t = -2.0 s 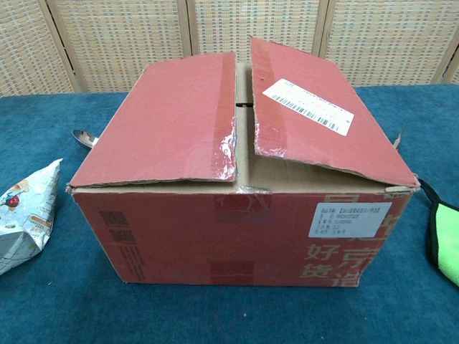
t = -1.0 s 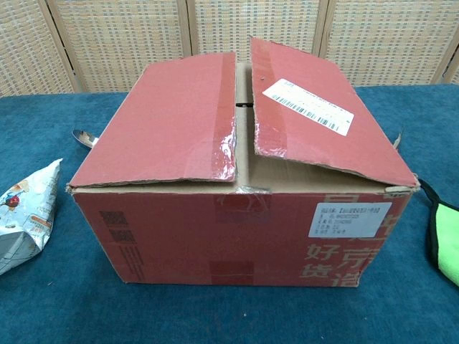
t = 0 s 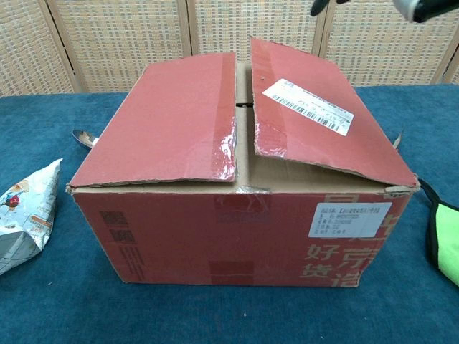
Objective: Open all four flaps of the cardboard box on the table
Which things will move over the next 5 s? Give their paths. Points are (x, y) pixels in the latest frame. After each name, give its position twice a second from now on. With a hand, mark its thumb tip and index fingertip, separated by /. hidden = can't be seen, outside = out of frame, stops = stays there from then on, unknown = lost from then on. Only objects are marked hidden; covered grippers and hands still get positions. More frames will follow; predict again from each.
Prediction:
red cardboard box: (243, 169) (243, 169) (243, 169) (243, 169) (245, 168) (248, 168) (264, 165) (278, 164) (293, 163) stops
right robot hand: (377, 0)/(308, 0) (287, 4)/(222, 35) (270, 37)/(216, 70) (281, 41)/(242, 82) (301, 14)/(273, 57) (334, 0)/(303, 16) outside outside outside outside outside

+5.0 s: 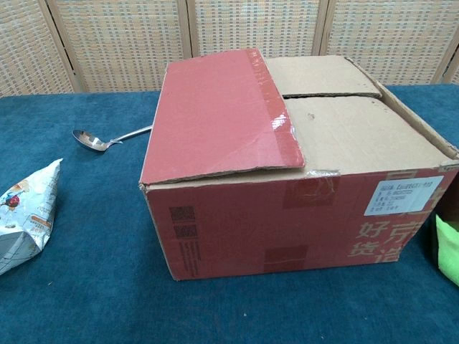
left robot hand: outside outside outside (98, 89)/(199, 15) (231, 60)/(269, 53) (276, 64)/(303, 76) (295, 87)/(306, 105) (282, 85)/(280, 102) (268, 49)/(265, 69) (224, 7)/(219, 27) (123, 0)/(117, 3)

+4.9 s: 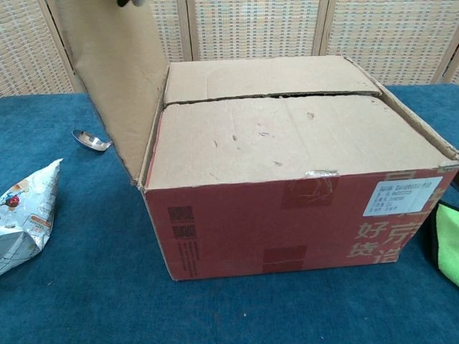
left robot hand: (147, 0)/(138, 4) (25, 0)/(34, 0) (31, 11)/(44, 0) (96, 23)/(119, 0) (138, 63)/(172, 3) (166, 85)/(204, 20) (186, 103)/(222, 37) (192, 105)/(227, 41) (192, 105)/(224, 40) (191, 89)/(220, 20) (180, 42)/(210, 3)

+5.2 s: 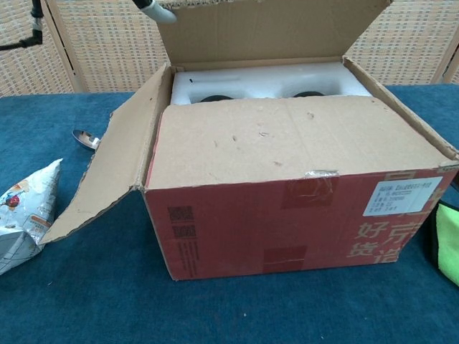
left robot hand: (173, 19)/(204, 0) (165, 0)/(197, 0) (168, 0)/(200, 0) (171, 3)/(203, 0) (172, 10)/(204, 0) (171, 14)/(203, 0) (185, 13)/(196, 8) (200, 15)/(189, 33) (200, 44)/(191, 64) (206, 79)/(196, 90) (210, 97)/(199, 102)

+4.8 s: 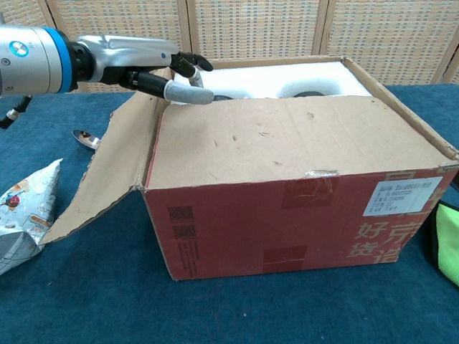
left robot hand: (210, 97)/(199, 102) (210, 97)/(199, 102) (199, 52)/(194, 81) (179, 0)/(200, 40) (158, 0)/(204, 16) (137, 0)/(202, 48) (97, 0)/(199, 98) (57, 0)/(194, 113) (83, 102)/(141, 54) (0, 64)/(32, 17) outside

